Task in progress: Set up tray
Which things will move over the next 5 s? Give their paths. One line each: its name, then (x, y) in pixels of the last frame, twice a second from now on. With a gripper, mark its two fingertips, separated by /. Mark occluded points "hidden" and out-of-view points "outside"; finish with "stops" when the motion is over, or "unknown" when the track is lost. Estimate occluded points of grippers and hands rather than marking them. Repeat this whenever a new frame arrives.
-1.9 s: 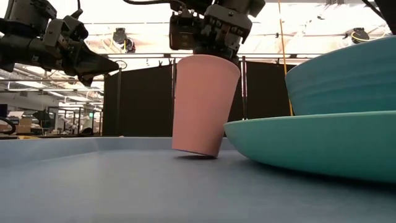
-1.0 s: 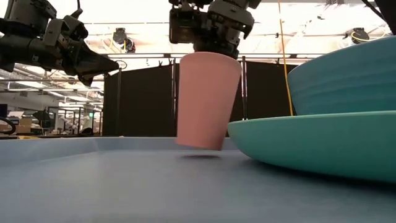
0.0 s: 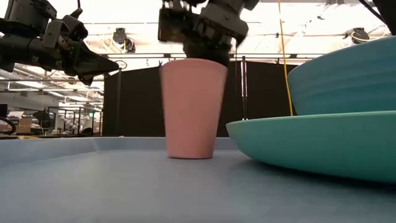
robot's left gripper: (119, 67)/(119, 66) (119, 67)/(119, 66) (119, 69)/(118, 68) (119, 70)/(118, 68) (119, 69)/(118, 68) (117, 89)/(117, 88) (126, 100)/(127, 99) (120, 125)/(129, 126) (111, 145)/(118, 144) (113, 148)/(118, 145) (119, 148)/(123, 146)
robot's right gripper: (181, 112)/(180, 115) (174, 67)/(171, 72) outside outside outside (295, 42)/(295, 42) (287, 53)/(287, 53) (291, 56)/(291, 56) (293, 63)/(293, 63) stops

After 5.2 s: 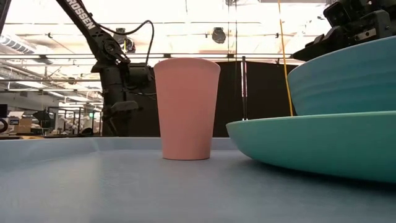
yellow cloth napkin: (74, 139) (87, 136) (129, 95) (125, 51) (89, 33) (83, 88) (72, 131) (71, 142) (73, 142) (71, 150) (68, 158)
robot's left gripper: (119, 148)/(122, 147) (124, 138)/(124, 138) (144, 59)/(144, 59) outside outside outside (88, 78)/(89, 78) (113, 92)/(114, 91) (115, 94)/(118, 93) (107, 92)/(114, 88) (82, 74)/(59, 41)
robot's right gripper: (293, 62)/(293, 62) (292, 61)/(292, 61) (292, 60)/(292, 60) (292, 58)/(292, 58) (291, 57)/(291, 57) (291, 53)/(291, 53) stops

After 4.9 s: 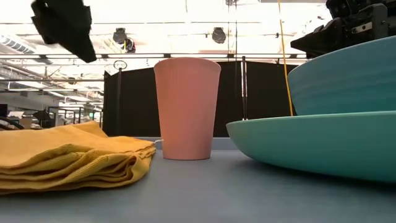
yellow cloth napkin: (68, 158) (68, 158) (68, 158) (66, 159) (65, 161) (65, 163) (65, 169) stops
robot's left gripper: (94, 64)/(86, 35) (49, 115)/outside (15, 139)/outside (18, 143)/outside outside outside outside outside (34, 52)/(34, 52) outside outside
robot's right gripper: (290, 51)/(290, 51) (289, 48)/(289, 48) (289, 43)/(289, 43) (289, 43)/(289, 43) (289, 44)/(289, 44) (289, 44)/(289, 44) (289, 44)/(289, 44) (289, 43)/(289, 43) (289, 45)/(289, 45) (290, 52)/(290, 52) (290, 53)/(290, 53)

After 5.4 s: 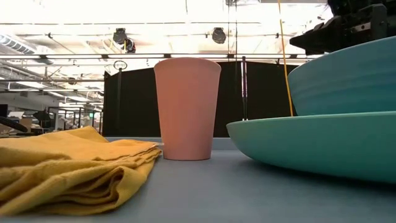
metal spoon: hidden hidden hidden hidden (6, 63) (58, 60) (79, 119) (86, 131) (99, 147) (102, 151) (102, 151)
robot's left gripper: outside outside outside outside outside (91, 67)/(93, 66) (112, 125)/(114, 124) (93, 137)/(96, 135) (92, 150)/(104, 144) (77, 86)/(89, 73) outside

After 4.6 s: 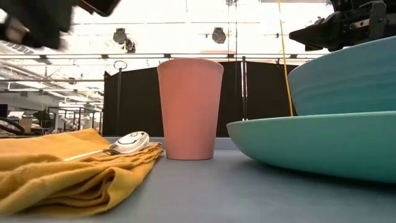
metal fork: hidden hidden hidden hidden hidden hidden hidden (61, 118) (64, 126) (68, 137) (72, 147)
robot's left gripper: (55, 52)/(63, 38) outside outside outside outside outside (28, 67)/(30, 66) (94, 119)/(95, 118) (74, 146)/(76, 145) (67, 148)/(70, 147) (66, 149)/(81, 144)

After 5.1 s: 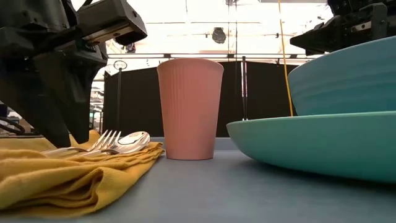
pink cup: (190, 107) (190, 107) (190, 107) (190, 107) (190, 107) (190, 107) (190, 107) (190, 107) (190, 107) (185, 107) (178, 107)
yellow cloth napkin: (62, 172) (62, 172) (62, 172) (62, 172) (62, 172) (62, 172) (62, 172) (62, 172) (63, 173) (56, 174) (43, 174)
metal spoon: (103, 151) (103, 151) (103, 151) (103, 151) (103, 151) (103, 151) (103, 151) (103, 151) (103, 151) (97, 151) (88, 151)
metal fork: (72, 149) (72, 149) (72, 149) (72, 149) (72, 149) (72, 149) (72, 149) (73, 149) (73, 149) (67, 149) (57, 149)
table knife: hidden hidden hidden hidden hidden (12, 99) (39, 88) (39, 124) (32, 145) (28, 148) (22, 147)
green plate: (340, 146) (340, 146) (340, 146) (340, 146) (340, 146) (340, 146) (340, 146) (340, 146) (340, 146) (335, 146) (327, 147)
blue bowl: (365, 88) (365, 88) (365, 88) (365, 88) (365, 88) (365, 88) (365, 88) (365, 88) (365, 88) (360, 87) (353, 85)
blue-grey tray: (198, 180) (198, 180) (198, 180) (198, 180) (198, 180) (198, 180) (198, 180) (198, 180) (198, 180) (193, 180) (184, 180)
robot's left gripper: (66, 149)/(81, 144) outside outside outside outside outside (7, 83)/(19, 79) outside outside outside outside

